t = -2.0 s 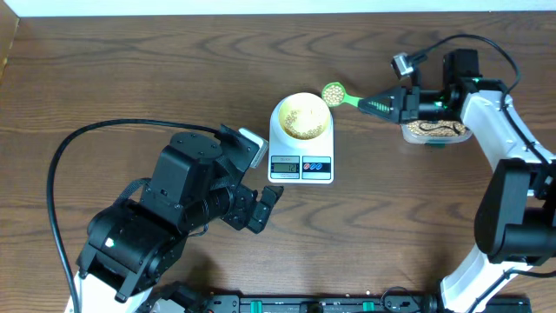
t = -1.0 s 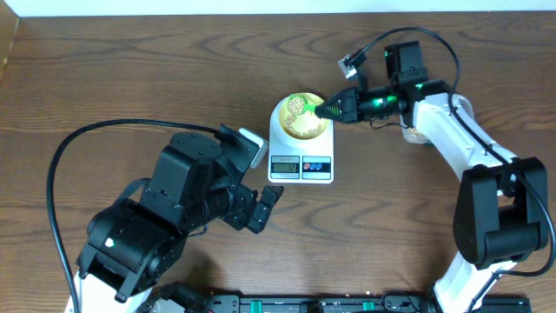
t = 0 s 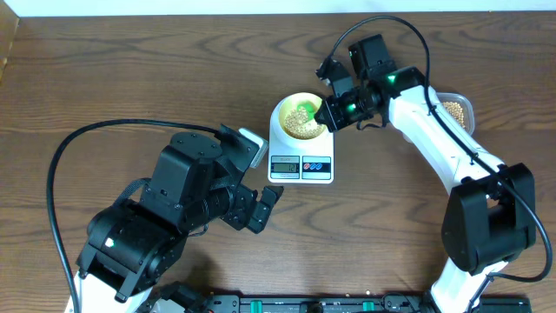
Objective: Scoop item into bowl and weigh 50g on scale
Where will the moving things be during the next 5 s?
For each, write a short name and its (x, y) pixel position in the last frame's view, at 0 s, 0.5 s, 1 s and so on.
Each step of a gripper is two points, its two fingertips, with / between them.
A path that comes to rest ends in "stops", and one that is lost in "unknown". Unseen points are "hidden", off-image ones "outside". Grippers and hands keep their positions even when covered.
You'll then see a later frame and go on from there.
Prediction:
green plastic scoop: (311, 112) (305, 108) hidden hidden hidden hidden hidden (443, 126) (441, 123) (439, 121) (433, 117)
robot's right gripper: (318, 117)/(318, 117) (312, 115)/(312, 115) (314, 112)/(314, 112) (375, 85)/(375, 85) (455, 100)/(455, 100) (442, 124)/(442, 124) (441, 126)/(441, 126) (442, 129)/(442, 129) (434, 126)/(434, 126) (448, 122)/(448, 122) (440, 120)/(440, 120)

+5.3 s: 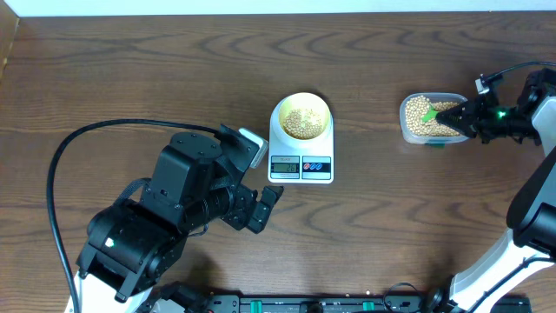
green plastic scoop: (429, 114) (446, 119) (447, 107) (430, 93) (346, 98) (317, 100) (317, 103) (317, 106) (314, 107) (307, 104) hidden
robot's right gripper: (438, 117)/(438, 117) (457, 124)/(457, 124) (456, 115)/(456, 115) (445, 100)/(445, 100) (359, 103)/(359, 103) (328, 102)/(328, 102) (329, 106)/(329, 106) (328, 113)/(328, 113) (323, 111)/(323, 111) (316, 112)/(316, 112) (318, 112)/(318, 112)

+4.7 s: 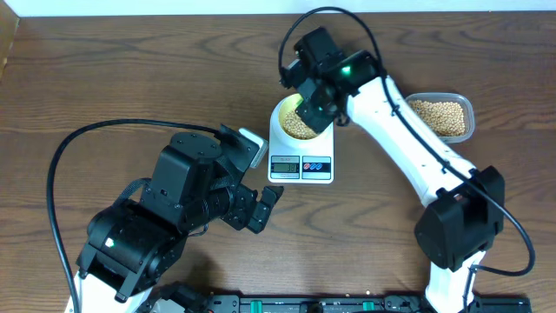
green plastic scoop: (303, 102) hidden hidden hidden hidden hidden hidden (447, 127) (442, 126) (438, 123) (442, 121)
robot's right gripper: (315, 113)/(315, 113) (319, 112)/(319, 112) (385, 88)/(385, 88) (470, 100)/(470, 100) (458, 109)/(458, 109) (449, 121)/(449, 121) (433, 125)/(433, 125) (454, 131)/(454, 131) (447, 129)/(447, 129) (441, 127)/(441, 127) (453, 122)/(453, 122)

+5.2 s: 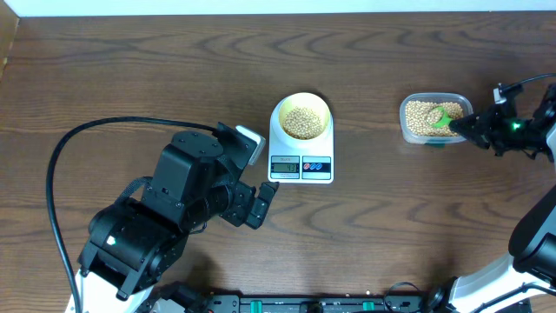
green plastic scoop: (446, 120) (441, 116) (425, 107) (402, 96) (344, 95) (315, 110) (317, 110) (319, 110) stops
robot's right gripper: (452, 125)/(452, 125) (448, 123)/(448, 123) (447, 110)/(447, 110) (409, 102)/(409, 102) (355, 101)/(355, 101) (327, 115)/(327, 115) (325, 114)/(325, 114) (326, 114)/(326, 114) (327, 114)/(327, 114) (328, 115)/(328, 115) (329, 119)/(329, 119)

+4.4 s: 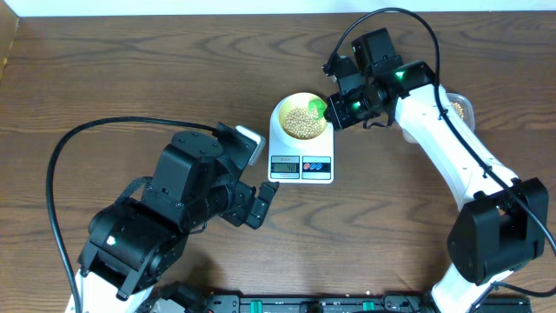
green plastic scoop: (321, 110) (321, 113) (320, 115) (319, 114) (323, 111) (351, 105) (378, 99) (406, 97) (436, 113) (417, 110) (381, 107)
robot's right gripper: (327, 115)/(327, 115) (329, 118)/(329, 118) (327, 119)/(327, 119) (326, 118)/(326, 118) (325, 116)/(325, 116) (332, 111)/(332, 111) (359, 98)/(359, 98) (423, 103)/(423, 103) (443, 124)/(443, 124) (449, 112)/(449, 112) (380, 107)/(380, 107)

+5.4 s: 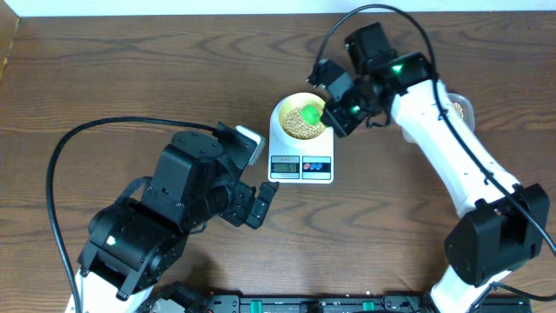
green plastic scoop: (316, 116) (312, 110) (309, 115) (308, 114) (304, 116) (309, 113) (316, 110) (317, 107) (377, 88) (433, 98) (459, 106)
robot's right gripper: (325, 120)/(325, 120) (319, 116)/(319, 116) (317, 121)/(317, 121) (316, 120)/(316, 120) (311, 123)/(311, 123) (318, 118)/(318, 118) (323, 113)/(323, 113) (326, 108)/(326, 108) (390, 89)/(390, 89) (438, 103)/(438, 103) (461, 110)/(461, 110)

